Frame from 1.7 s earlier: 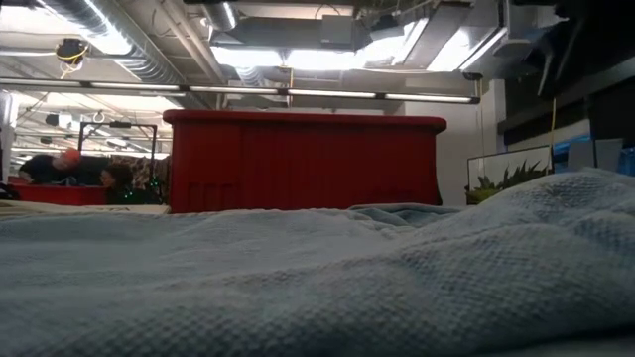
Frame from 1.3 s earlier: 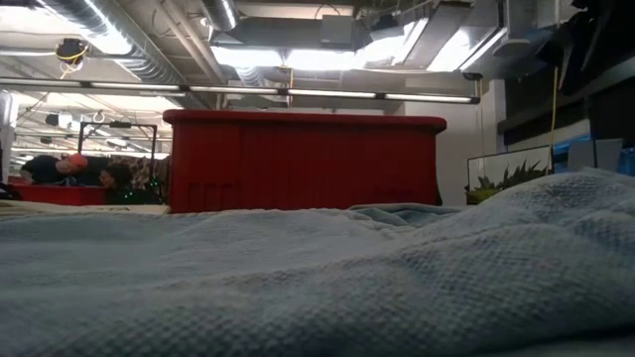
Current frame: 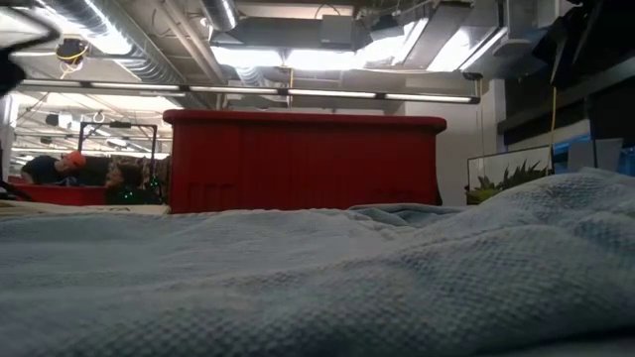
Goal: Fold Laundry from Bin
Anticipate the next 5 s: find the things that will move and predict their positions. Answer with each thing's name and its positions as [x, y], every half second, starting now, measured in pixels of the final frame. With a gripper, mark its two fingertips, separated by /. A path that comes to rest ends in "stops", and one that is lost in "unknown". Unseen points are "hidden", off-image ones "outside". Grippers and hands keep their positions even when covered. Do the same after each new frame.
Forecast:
light blue jeans: [347, 268] [347, 268] [347, 268] [342, 271] [308, 253] [322, 223] [409, 201] [506, 185] stops
left gripper: outside outside outside outside outside outside outside [512, 48]/[512, 41] [500, 58]/[500, 53] stops
right gripper: [551, 86]/[573, 64] [551, 86]/[573, 64] [551, 86]/[573, 64] [551, 86]/[573, 64] [551, 86]/[573, 64] [551, 86]/[573, 64] [551, 86]/[573, 64] [549, 86]/[571, 66] [545, 84]/[567, 72] [545, 86]/[566, 77] [546, 90]/[567, 81]

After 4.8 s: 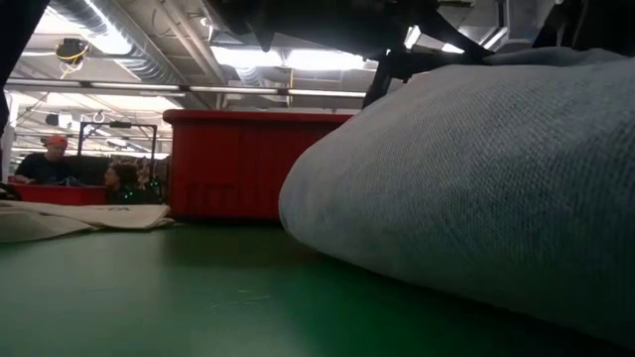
light blue jeans: [506, 185] [506, 184] [506, 183] [506, 185] [527, 198] [539, 212] [546, 220] [546, 220] [546, 223] [542, 231] [434, 233]
left gripper: [502, 60]/[501, 56] [503, 60]/[502, 55] [504, 60]/[503, 55] [504, 58]/[502, 51] [490, 66]/[506, 33] [489, 65]/[509, 27] [492, 65]/[514, 27] [496, 70]/[521, 30] [479, 151]/[512, 128] [397, 221]/[429, 210] [294, 212]/[316, 207]

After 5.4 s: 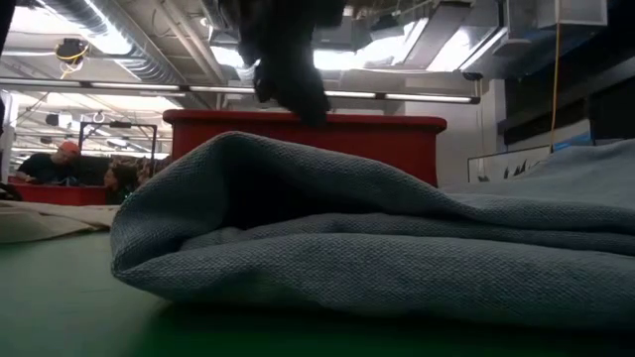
light blue jeans: [407, 233] [407, 233] [407, 233] [407, 233] [407, 233] [406, 232] [403, 226] [398, 227] [392, 232] stops
left gripper: [314, 127]/[328, 109] [341, 153]/[352, 131] [346, 126]/[358, 89] [331, 97]/[343, 84] [326, 94]/[338, 81] [286, 160]/[300, 150] [268, 166]/[284, 153] [284, 154]/[301, 136] [322, 131]/[340, 106] [346, 124]/[364, 96] [308, 183]/[331, 172]
right gripper: outside [554, 71]/[570, 61] outside outside outside outside outside outside outside outside [610, 210]/[630, 210]

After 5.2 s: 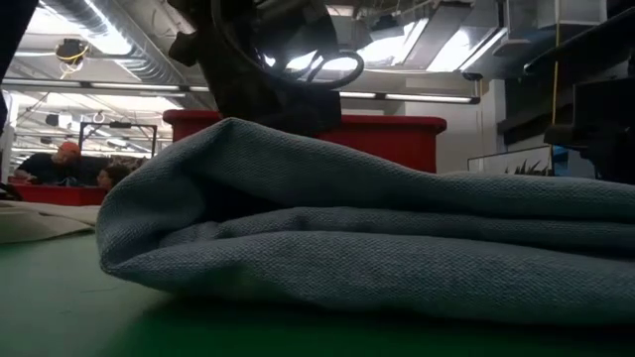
light blue jeans: [389, 232] [362, 238] [362, 238] [362, 238] [366, 245] [372, 258] [375, 258] stops
left gripper: [293, 206]/[317, 202] [286, 208]/[308, 203] [296, 164]/[305, 150] [242, 178]/[259, 167] [200, 214]/[228, 205] [166, 264]/[205, 258] [189, 264]/[225, 253] [189, 263]/[225, 252] [189, 261]/[225, 251] [189, 260]/[226, 250] [193, 257]/[230, 247]

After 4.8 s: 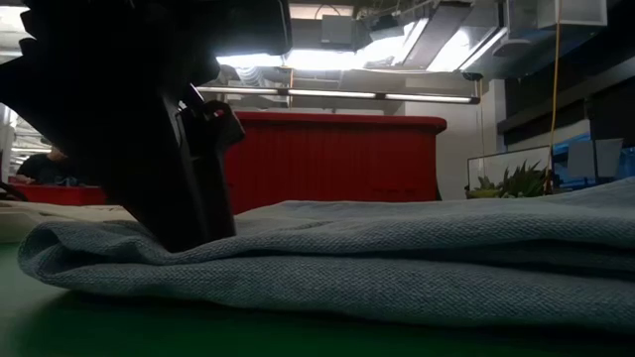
light blue jeans: [375, 258] [381, 255] [382, 255] [382, 255] [383, 255] [375, 241] [380, 150] [402, 117] [437, 125] [461, 138] [478, 151]
left gripper: [189, 259]/[227, 249] [198, 254]/[234, 244] [171, 258]/[221, 247] [129, 262]/[202, 246] [128, 285]/[197, 255] [119, 263]/[161, 232] outside outside [310, 28]/[322, 25] [324, 50]/[335, 47] [348, 87]/[355, 83]

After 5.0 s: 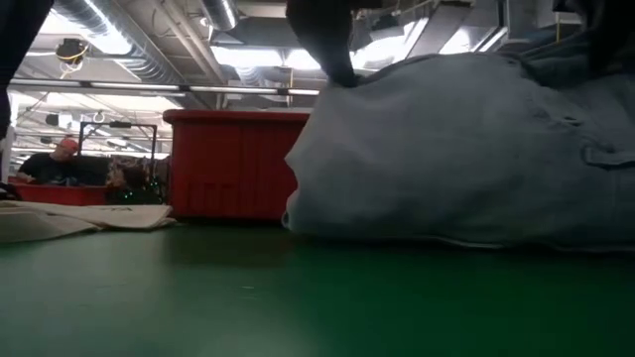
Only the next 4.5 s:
light blue jeans: [478, 151] [478, 165] [478, 179] [476, 190] [475, 201] [474, 206] [474, 206] [471, 210] [463, 218] [451, 219]
left gripper: [348, 87]/[355, 83] [348, 114]/[355, 110] [349, 139]/[356, 135] [355, 154]/[361, 151] [360, 169]/[366, 166] [368, 172]/[375, 168] [367, 176]/[374, 171] [347, 194]/[355, 189] [329, 212]/[338, 207] [388, 133]/[401, 122]
right gripper: [593, 79]/[600, 74] [554, 95]/[561, 90] [525, 113]/[532, 108] [533, 142]/[540, 137] [541, 171]/[549, 167] [540, 164]/[548, 159] [524, 159]/[531, 155] [523, 188]/[532, 184] [554, 207]/[567, 203] outside

